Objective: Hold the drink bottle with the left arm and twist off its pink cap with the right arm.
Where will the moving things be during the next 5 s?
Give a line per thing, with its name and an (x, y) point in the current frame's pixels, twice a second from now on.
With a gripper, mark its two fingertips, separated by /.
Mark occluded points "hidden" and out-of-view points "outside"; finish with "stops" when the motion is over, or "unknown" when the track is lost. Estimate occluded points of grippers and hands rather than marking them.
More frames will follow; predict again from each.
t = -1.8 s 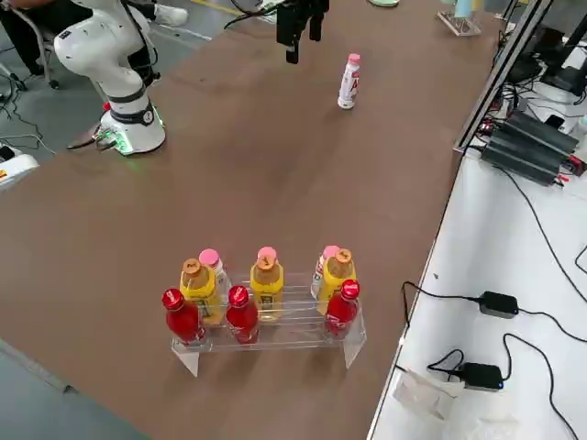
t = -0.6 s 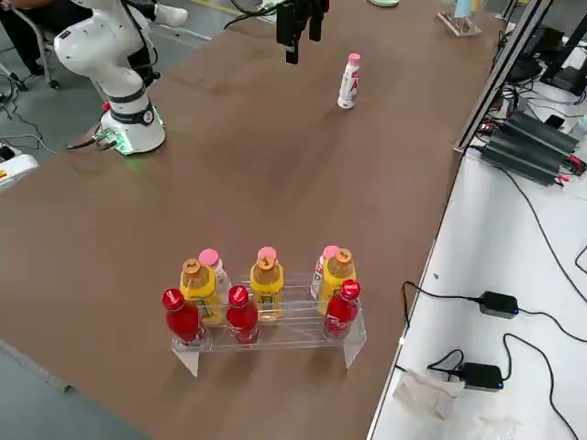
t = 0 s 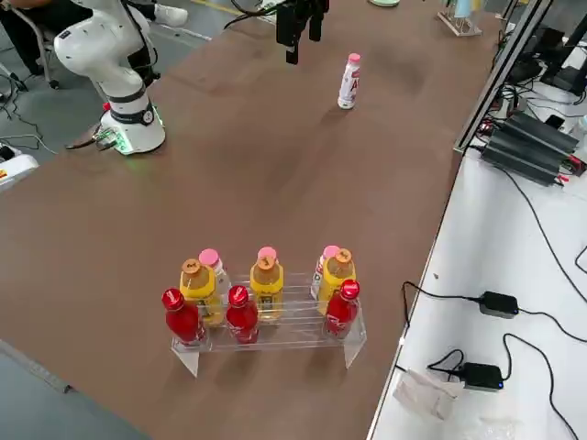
left gripper: (293, 63)/(315, 40) (293, 63)/(315, 40) (293, 63)/(315, 40) (293, 63)/(315, 40) (293, 63)/(315, 40) (293, 63)/(315, 40) (293, 63)/(316, 40) (297, 62)/(319, 39) (307, 58)/(324, 36) (316, 55)/(329, 32) (328, 46)/(339, 24)
right gripper: outside outside (393, 36)/(415, 45) (387, 46)/(408, 56) (377, 62)/(398, 71) (370, 68)/(391, 78) (363, 75)/(384, 84) (358, 79)/(379, 89) (356, 80)/(376, 92) (354, 82)/(373, 94) (352, 82)/(372, 95)

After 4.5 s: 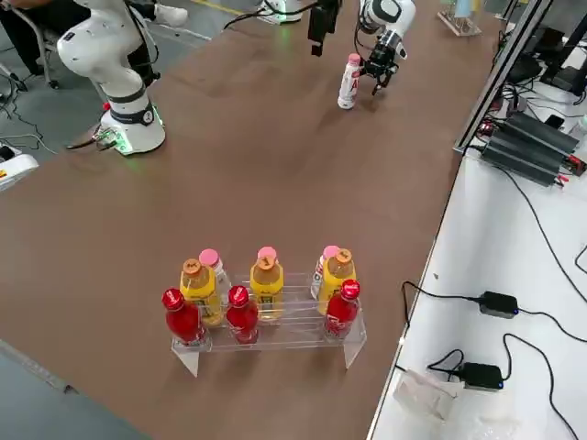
left gripper: (316, 55)/(329, 32) (328, 46)/(339, 24) (337, 38)/(347, 18) (337, 36)/(349, 18) (337, 36)/(351, 22) (338, 39)/(353, 26) (339, 42)/(355, 31) (340, 45)/(356, 34) (341, 48)/(357, 36) stops
right gripper: (354, 82)/(373, 94) (352, 82)/(372, 95) (351, 82)/(372, 95) (352, 82)/(372, 95) (351, 83)/(370, 95) (349, 85)/(368, 96) (347, 86)/(365, 98) (346, 88)/(362, 100) (345, 88)/(361, 101) (345, 90)/(358, 100) (345, 92)/(355, 100)

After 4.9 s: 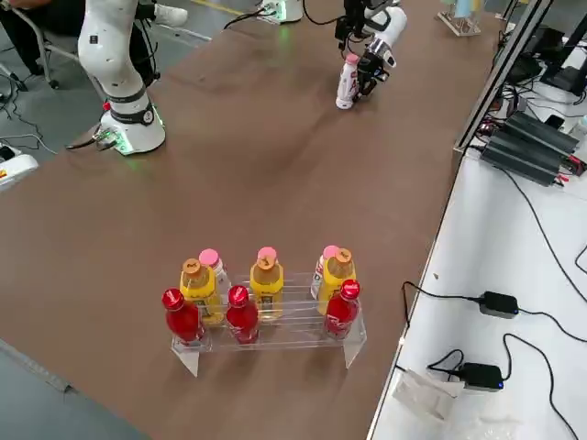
left gripper: (341, 49)/(358, 38) (344, 57)/(359, 45) (346, 61)/(360, 50) (346, 61)/(358, 52) (347, 60)/(357, 54) (347, 61)/(356, 55) (347, 61)/(356, 55) (347, 61)/(355, 56) (347, 61)/(354, 55) (349, 61)/(352, 54) (351, 60)/(349, 53)

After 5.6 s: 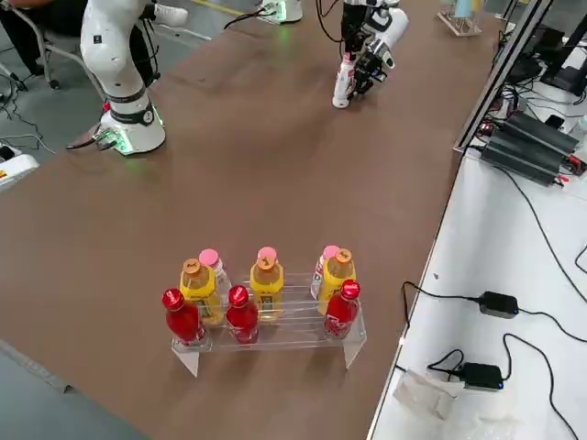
pink bottle cap: (349, 57) (349, 57) (349, 57) (349, 57) (350, 57) (350, 57) (349, 57) (348, 59) (349, 63) (351, 67) (352, 77)
left gripper: (352, 60)/(346, 53) (353, 60)/(345, 53) (354, 60)/(345, 53) (355, 59)/(345, 53) (356, 58)/(346, 53) (356, 58)/(345, 53) (355, 59)/(343, 54) (354, 60)/(342, 56) (356, 65)/(344, 60) (357, 69)/(346, 64) (358, 79)/(347, 75)

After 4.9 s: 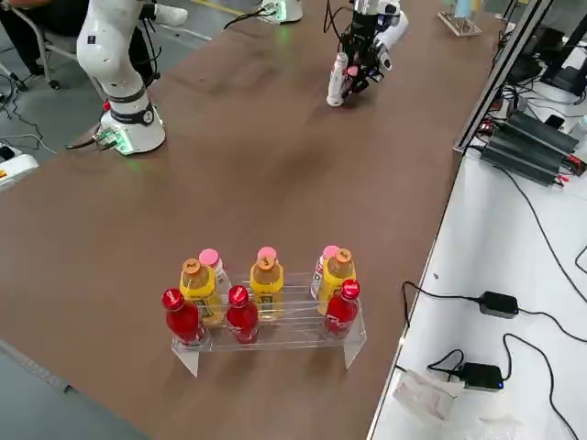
pink bottle cap: (352, 71) (349, 104) (346, 137) (341, 161) (333, 144) (328, 135) stops
left gripper: (359, 72)/(348, 68) (355, 106)/(344, 101) (352, 140)/(341, 135) (348, 163)/(337, 158) (339, 147)/(329, 141) (335, 131)/(324, 123) (337, 116)/(324, 103) (339, 102)/(325, 84) (315, 83)/(314, 64) (291, 65)/(304, 44) (289, 69)/(304, 46)
right gripper: (335, 89)/(344, 97) (334, 89)/(344, 97) (334, 88)/(343, 97) (335, 88)/(346, 96) (344, 86)/(358, 97) (354, 80)/(372, 93) (369, 70)/(388, 82) (383, 60)/(404, 71) (401, 44)/(418, 54) (418, 27)/(432, 38) outside

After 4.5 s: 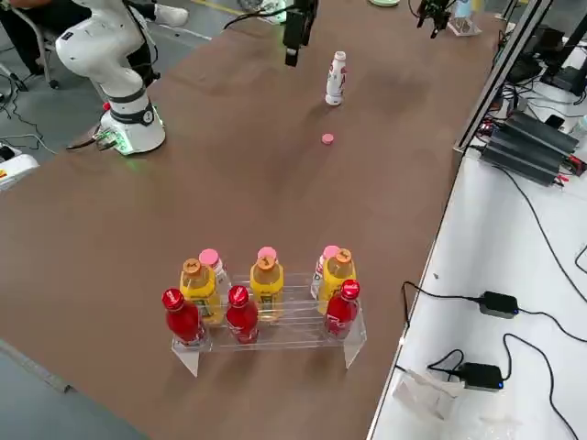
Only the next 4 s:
left gripper: (291, 65)/(304, 44) (289, 69)/(304, 46) (287, 72)/(304, 49) stops

